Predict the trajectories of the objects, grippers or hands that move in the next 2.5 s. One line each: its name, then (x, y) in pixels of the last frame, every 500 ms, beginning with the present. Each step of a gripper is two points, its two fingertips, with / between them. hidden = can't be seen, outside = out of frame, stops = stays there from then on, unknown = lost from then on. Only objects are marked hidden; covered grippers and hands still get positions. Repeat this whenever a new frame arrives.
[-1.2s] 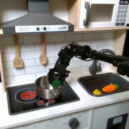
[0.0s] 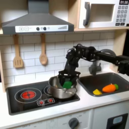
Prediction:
silver metal pot: (63, 87) (67, 86) (72, 86) stops
green block: (67, 85) (73, 83) (77, 83) (69, 77) (62, 75) (55, 78)
gripper: (62, 83)/(68, 83) (68, 82)/(74, 82) (71, 81)/(78, 81) (64, 75)/(71, 75) (57, 73)/(63, 73) (49, 75)/(56, 75)

